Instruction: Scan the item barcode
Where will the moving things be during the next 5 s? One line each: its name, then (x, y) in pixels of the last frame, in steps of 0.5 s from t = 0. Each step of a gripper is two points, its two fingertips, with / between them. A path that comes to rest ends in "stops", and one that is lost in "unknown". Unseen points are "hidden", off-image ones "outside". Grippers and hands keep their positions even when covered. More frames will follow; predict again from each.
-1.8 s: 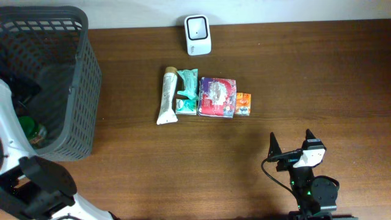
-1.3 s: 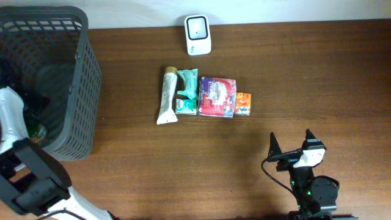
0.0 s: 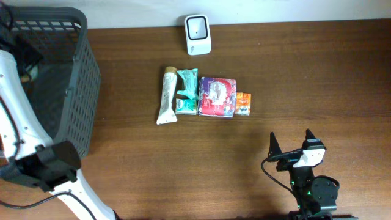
grey plastic basket: (47, 84) (47, 84) (47, 84) (47, 84) (46, 83) (46, 83) (45, 83) (45, 83) (44, 82) (37, 84) (30, 85)
jar with green lid: (27, 72) (75, 73) (124, 74) (154, 76) (158, 78) (161, 81) stops
white tube with gold cap: (168, 97) (168, 97) (168, 97) (170, 97) (174, 98) (178, 99) stops
teal soft packet: (188, 84) (188, 84) (188, 84) (190, 84) (193, 85) (197, 85) stops
robot's left gripper: (14, 77)/(34, 62) (118, 28)/(143, 22) (149, 61)/(168, 61) (146, 81)/(165, 80) (154, 80)/(181, 78) (134, 39)/(170, 39) (124, 65)/(126, 65) (93, 76)/(93, 76) (81, 69)/(81, 69) (63, 79)/(63, 79) (98, 55)/(133, 50)

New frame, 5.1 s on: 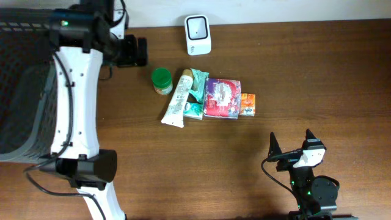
small orange tissue pack: (247, 105) (247, 105) (247, 105) (247, 105) (247, 105) (247, 105) (247, 105) (247, 105) (243, 106) (229, 87) (213, 67)
robot's left gripper: (111, 61)/(145, 59) (94, 65)/(129, 61) stops
robot's right gripper: (273, 133)/(304, 130) (257, 141)/(285, 130) (271, 156)/(308, 129) (264, 92)/(297, 74) (249, 106)/(273, 99) (253, 95)/(277, 98) (252, 94)/(274, 101) (248, 101)/(259, 106) (245, 107)/(245, 107) (240, 94)/(240, 94) (213, 61)/(213, 60)

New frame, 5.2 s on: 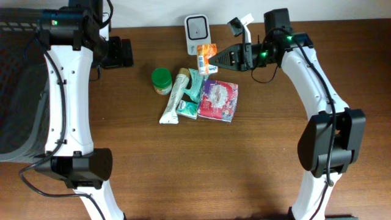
red and purple package: (218, 100) (218, 100) (218, 100) (218, 100) (218, 100) (218, 100) (218, 100) (218, 100) (218, 100) (240, 104) (272, 109)
small orange tissue pack: (207, 59) hidden hidden hidden (310, 5) (353, 58) (383, 94) stops
robot's right gripper: (209, 62)/(209, 62) (206, 68)/(206, 68) (210, 22)/(210, 22) (206, 28)/(206, 28) (231, 11)/(231, 11) outside (373, 66)/(389, 74) (244, 80)/(268, 84) (226, 107)/(240, 110) (240, 103)/(240, 103) (279, 97)/(294, 100)

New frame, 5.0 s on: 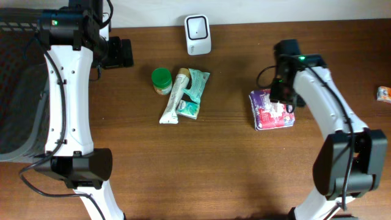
red and purple package: (272, 109) (263, 109) (251, 110) (239, 110) (224, 110) (223, 110) (224, 97) (224, 97) (223, 92) (222, 91) (219, 88)
robot's right gripper: (278, 99)/(294, 101) (276, 107)/(286, 111) (284, 89)/(284, 89) (221, 108)/(242, 103) (251, 83)/(279, 85) (242, 128)/(243, 128) (242, 82)/(248, 85) (245, 111)/(257, 118) (231, 84)/(242, 91) (236, 86)/(251, 95) (228, 97)/(229, 97)

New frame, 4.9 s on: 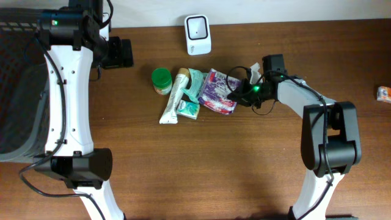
red and purple package: (220, 92) (215, 61) (209, 61) (203, 61) (217, 72) (253, 102) (225, 100) (224, 100) (223, 91) (207, 33) (195, 29)
robot's right gripper: (230, 97)/(230, 98) (223, 65)/(223, 65) (212, 64)/(212, 64) (212, 65)/(212, 65) (237, 72)/(238, 72) (259, 102)/(265, 101) (236, 83)/(266, 82) (232, 102)/(248, 108) (228, 106)/(228, 106) (213, 32)/(213, 32) (192, 42)/(192, 42)

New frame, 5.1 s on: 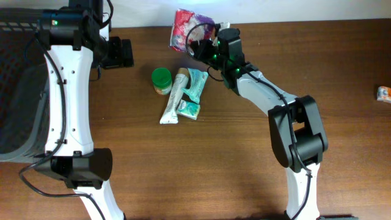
red and purple package: (192, 32) (194, 34) (258, 34) (321, 45) (346, 71) (371, 98) stops
robot's right gripper: (194, 46)/(194, 46) (195, 49)/(195, 49) (211, 44)/(211, 44) (369, 79)/(369, 81) (372, 76)/(378, 100) (323, 39)/(339, 61) (208, 104)/(208, 104) (187, 104)/(204, 102) (191, 105)/(201, 104) (203, 129)/(212, 128) (187, 133)/(199, 126)

